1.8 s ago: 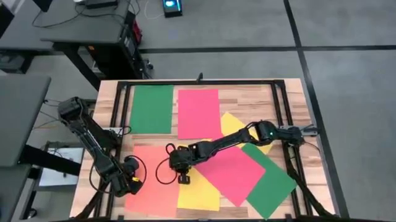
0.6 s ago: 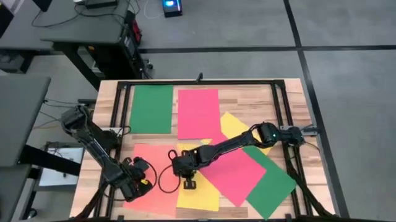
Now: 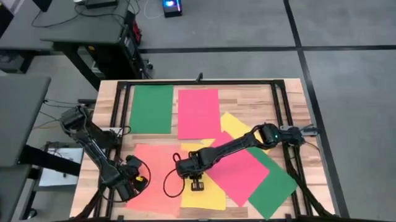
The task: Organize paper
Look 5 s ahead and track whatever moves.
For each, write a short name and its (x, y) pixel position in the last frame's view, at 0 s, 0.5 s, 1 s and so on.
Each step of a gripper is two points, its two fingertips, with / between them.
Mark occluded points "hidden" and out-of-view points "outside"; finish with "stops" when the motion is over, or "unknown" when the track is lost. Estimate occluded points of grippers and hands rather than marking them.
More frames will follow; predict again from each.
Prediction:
orange paper sheet: (155, 179) (157, 179) (155, 177) (151, 177) (149, 178) stops
right gripper: (188, 168)/(189, 171) (190, 169)/(191, 172) (190, 169)/(191, 172) (190, 169)/(191, 173) (187, 170)/(188, 173) (179, 168)/(180, 171) (177, 166)/(178, 169) (176, 164)/(177, 167) (175, 163)/(176, 166) (174, 162)/(174, 165) (172, 161)/(173, 165)

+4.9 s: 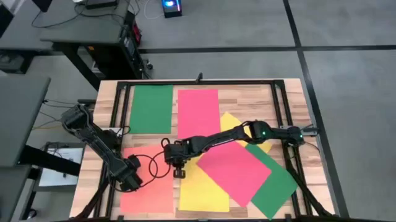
left gripper: (133, 174)/(131, 176) (133, 174)/(131, 176) (133, 173)/(132, 176) (134, 173)/(132, 176) (134, 173)/(131, 177) (134, 171)/(129, 177) (135, 180)/(128, 185) (138, 194)/(129, 197) (139, 205)/(129, 207) (136, 206)/(128, 207) (134, 206)/(132, 206)
right gripper: (172, 162)/(173, 165) (172, 161)/(172, 164) (172, 161)/(172, 164) (171, 160)/(172, 163) (171, 160)/(172, 163) (172, 158)/(172, 162) (172, 152)/(173, 156) (171, 147)/(171, 150) (170, 143)/(170, 146) stops

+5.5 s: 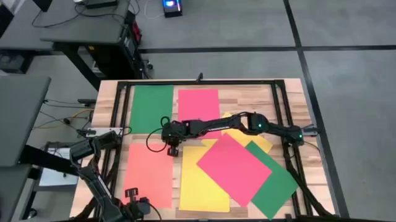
left gripper: (134, 204)/(131, 205) (133, 204)/(129, 205) (130, 200)/(124, 202) (127, 195)/(121, 199) (128, 189)/(122, 194) (129, 183)/(124, 189) stops
right gripper: (170, 143)/(170, 146) (170, 142)/(170, 146) (173, 164)/(175, 170) (176, 181)/(178, 189) (175, 181)/(177, 188) (174, 181)/(176, 188) (173, 180)/(174, 187) stops

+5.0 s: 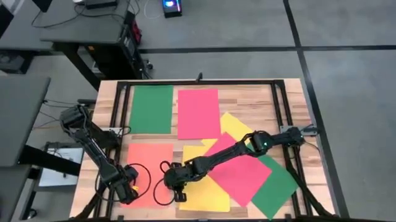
left gripper: (130, 181)/(124, 187) (130, 181)/(124, 187) (129, 181)/(124, 187) (129, 180)/(123, 186) (134, 180)/(128, 186) (155, 179)/(149, 185) (174, 175)/(169, 181) (187, 170)/(184, 175) (183, 171)/(182, 173) (182, 171)/(180, 174) (180, 174)/(179, 176)
right gripper: (170, 180)/(171, 187) (170, 180)/(172, 187) (170, 180)/(172, 187) (170, 180)/(172, 187) (175, 180)/(177, 187) (185, 181)/(187, 189) (201, 173)/(203, 179) (222, 158)/(223, 161) (220, 158)/(222, 160) (221, 145)/(222, 147) (224, 149)/(224, 151)

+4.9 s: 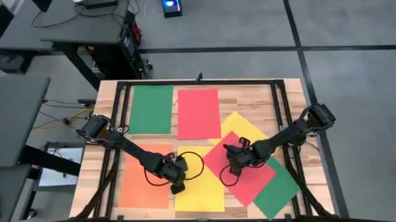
orange paper sheet: (147, 175) (147, 175) (147, 175) (147, 175) (147, 175) (147, 175) (145, 173) (140, 171) stops
left gripper: (181, 172)/(179, 175) (179, 180)/(176, 184) (175, 186)/(172, 191) (172, 187)/(169, 192) (175, 186)/(171, 191) (176, 187)/(173, 192) (172, 185)/(170, 188) (176, 174)/(173, 178) (191, 160)/(188, 165) (198, 150)/(196, 156) (206, 140)/(204, 147)
right gripper: (223, 145)/(224, 147) (225, 166)/(226, 168) (223, 179)/(225, 181) (219, 180)/(220, 182) (217, 178)/(218, 181) (216, 177)/(217, 180) (217, 176)/(219, 178) (222, 173)/(223, 176) (228, 176)/(229, 179) (236, 186)/(238, 189) (245, 195)/(246, 199)

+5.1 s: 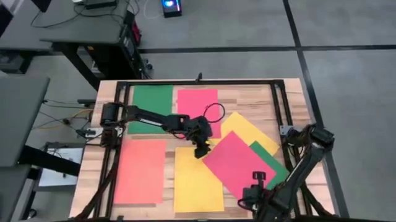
pink paper sheet: (239, 168) (239, 168) (239, 168) (239, 168) (239, 167) (240, 166) (240, 165) (241, 164) (241, 162) (235, 157) (223, 152)
left gripper: (207, 138)/(205, 145) (209, 140)/(207, 147) (210, 142)/(208, 148) (211, 144)/(209, 149) (211, 145)/(210, 149) (212, 146)/(210, 149) (212, 146)/(210, 149) (213, 146)/(211, 148) (214, 145)/(213, 147) (208, 142)/(207, 145) (190, 141)/(189, 144)
right gripper: (246, 197)/(248, 201) (246, 200)/(250, 203) (246, 204)/(251, 206) (246, 205)/(251, 206) (246, 203)/(250, 204) (247, 201)/(250, 202) (248, 198)/(250, 199) (250, 195)/(252, 197) (251, 191)/(253, 192) (240, 183)/(243, 184) (226, 171)/(229, 172)

